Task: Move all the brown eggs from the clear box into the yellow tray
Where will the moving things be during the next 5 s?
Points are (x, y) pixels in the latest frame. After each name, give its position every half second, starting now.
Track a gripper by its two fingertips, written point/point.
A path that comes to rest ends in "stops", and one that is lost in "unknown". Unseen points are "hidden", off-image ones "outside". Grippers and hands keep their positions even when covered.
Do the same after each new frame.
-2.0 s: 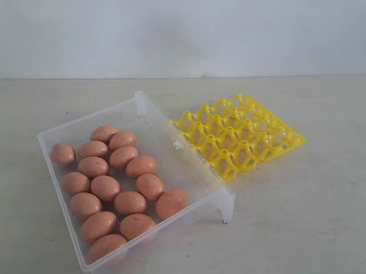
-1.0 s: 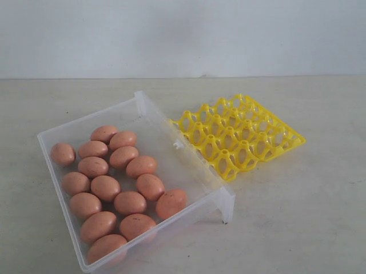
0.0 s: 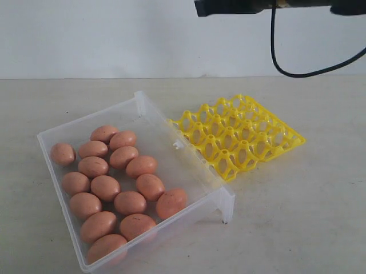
brown egg: (150, 187) (150, 187) (150, 187) (150, 187) hidden hidden hidden (196, 62) (194, 99) (181, 103) (180, 108)
robot's right gripper: outside (341, 78)/(341, 78) (155, 149)/(156, 149) (141, 183)/(160, 157) (145, 198)/(160, 180) (109, 88)/(132, 71) (259, 5)/(287, 14) (181, 74)/(188, 68) (185, 103)/(192, 94) (170, 111)/(177, 99) (171, 117)/(178, 106)

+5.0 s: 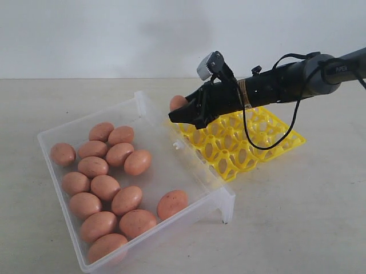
brown egg: (180, 108) (182, 119) stops
brown egg: (127, 200) (127, 200) (127, 200) (127, 200) (127, 200) (127, 200) hidden hidden hidden (143, 98) hidden
brown egg: (137, 162) (137, 162) (137, 162) (137, 162) hidden hidden hidden hidden (142, 166) (146, 169) (146, 170)
brown egg: (138, 224) (138, 224) (138, 224) (138, 224) (138, 224) (138, 224) (138, 223) (137, 223) (136, 221) (135, 217) (135, 216)
robot's right gripper: (171, 117)/(178, 106) (168, 112)/(179, 99) (136, 56)/(142, 52) (101, 75)/(101, 75) (124, 185)/(124, 185) (125, 212)/(123, 186) (123, 213)/(121, 188) (124, 216)/(125, 191) (91, 168)/(100, 143) (96, 102)/(124, 89) (274, 18)/(302, 34)

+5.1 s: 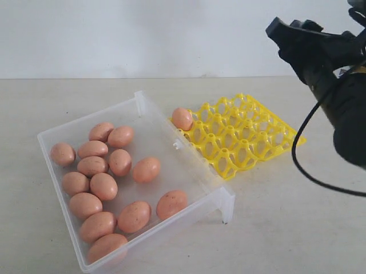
brown egg: hidden hidden (207, 88) (202, 89) (200, 104) (201, 110) stops
robot's right gripper: (288, 24)/(314, 41) (208, 64)/(217, 65) (198, 97)/(211, 88) (193, 92)/(206, 85) (192, 103)/(204, 95) (189, 105)/(205, 96) (114, 50)/(129, 54) (90, 103)/(90, 103) (165, 100)/(165, 100) (132, 151)/(156, 151) (131, 161)/(160, 167)

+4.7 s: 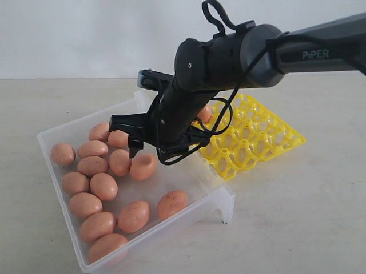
brown egg: (143, 167) (143, 167) (140, 171) (133, 174) (126, 176) (128, 176) (127, 178) (133, 139) (137, 116) hidden (234, 73)
brown egg: (134, 216) (134, 216) (126, 216) (123, 214) stops
robot's right gripper: (130, 153)/(160, 157) (129, 153)/(157, 160) (128, 161)/(157, 163) (118, 123)/(147, 122) (112, 175)/(142, 169) (109, 173)/(139, 168) (112, 176)/(138, 171) (110, 138)/(138, 133) (160, 98)/(192, 89) (239, 50)/(260, 52) (224, 69)/(235, 61)

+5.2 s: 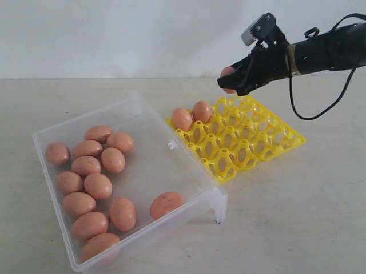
brown egg: (229, 80) (217, 91) (218, 96) (219, 101) (219, 106) (219, 106) (220, 106) (220, 106) (220, 106) hidden hidden
robot's right gripper: (220, 82)/(231, 70) (208, 94)/(219, 81) (208, 100)/(220, 89) (210, 100)/(224, 89) (199, 58)/(217, 50) (36, 98)/(37, 98) (112, 75)/(112, 74) (112, 209)/(129, 194) (98, 219)/(130, 197) (111, 227)/(139, 207) (112, 219)/(135, 201)

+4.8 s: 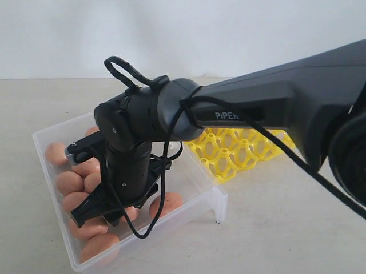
brown egg: (126, 208) hidden (74, 2) (220, 7) (290, 15) (247, 82) (234, 88) (235, 88) (233, 97) (235, 100) (235, 100)
robot's right gripper: (111, 223)/(135, 206) (93, 156)/(117, 137) (31, 3)/outside (187, 5)/(227, 3) (272, 18)/(290, 16) (238, 85)/(247, 81) (225, 92)/(236, 87) (226, 92)/(236, 87) (224, 92)/(235, 86) (225, 82)/(237, 77) (224, 48)/(224, 47)

